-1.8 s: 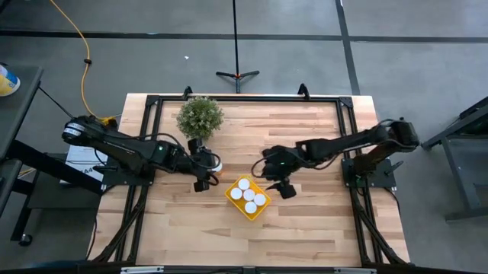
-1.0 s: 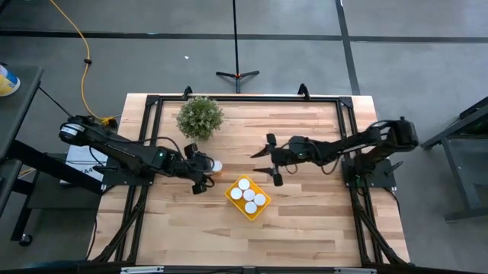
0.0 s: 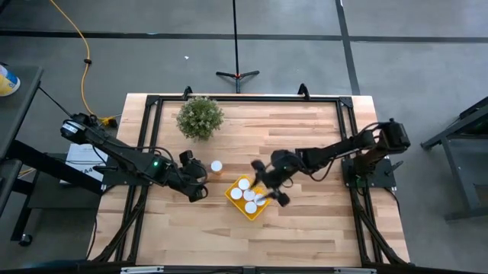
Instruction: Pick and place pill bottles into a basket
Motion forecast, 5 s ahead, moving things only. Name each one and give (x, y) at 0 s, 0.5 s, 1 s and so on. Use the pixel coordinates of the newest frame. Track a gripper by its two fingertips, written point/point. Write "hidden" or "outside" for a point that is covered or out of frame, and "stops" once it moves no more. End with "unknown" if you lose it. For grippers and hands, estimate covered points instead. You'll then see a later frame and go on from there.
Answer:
robot's left gripper: (205, 168)/(209, 182) (206, 169)/(209, 183) (214, 165)/(215, 179) (214, 156)/(217, 171) (217, 157)/(219, 174) (217, 157)/(219, 176) (217, 158)/(219, 176) (217, 160)/(218, 176) (218, 161)/(218, 175) stops
robot's right gripper: (254, 199)/(248, 189) (245, 185)/(243, 174) (247, 193)/(244, 182) (249, 193)/(245, 182) stops

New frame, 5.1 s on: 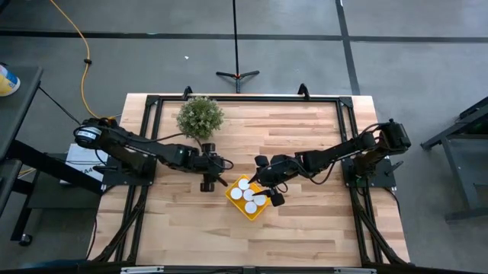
amber pill bottle with white cap: (220, 170) (225, 174) (229, 179) (231, 191) (234, 194) (238, 198) stops
robot's left gripper: (220, 163)/(220, 175) (226, 166)/(225, 178) (230, 173)/(228, 186) (234, 185)/(230, 199) (237, 188)/(234, 201) (241, 193)/(237, 206) (241, 197)/(237, 210) (240, 196)/(237, 209) (241, 194)/(237, 207) stops
robot's right gripper: (252, 195)/(248, 184) (253, 186)/(251, 175) (256, 186)/(253, 175) (255, 179)/(254, 168) (264, 168)/(264, 157) (268, 164)/(268, 153) stops

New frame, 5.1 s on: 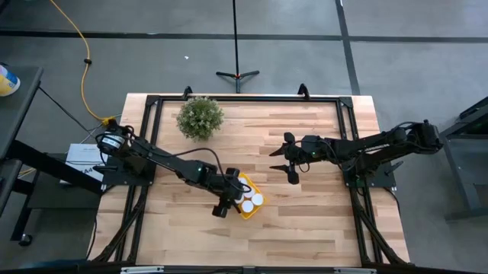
robot's left gripper: (240, 193)/(237, 205) (241, 190)/(238, 202) (240, 187)/(235, 205) (241, 183)/(240, 193) (232, 170)/(232, 173) (221, 154)/(221, 155) (200, 160)/(200, 161) (190, 163)/(190, 164) stops
robot's right gripper: (269, 167)/(269, 156) (269, 167)/(269, 156) (269, 167)/(268, 156) (267, 164)/(267, 153) (266, 166)/(267, 155) (267, 166)/(268, 155) (270, 167)/(270, 156) (274, 166)/(275, 155) (275, 152)/(275, 148) (292, 149)/(292, 149) (301, 149)/(301, 149)

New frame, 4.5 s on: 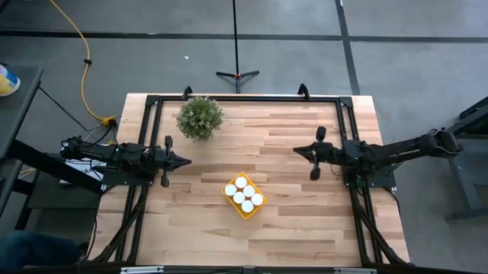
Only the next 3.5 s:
robot's right gripper: (292, 149)/(292, 149) (301, 149)/(301, 149) (307, 147)/(307, 147) stops

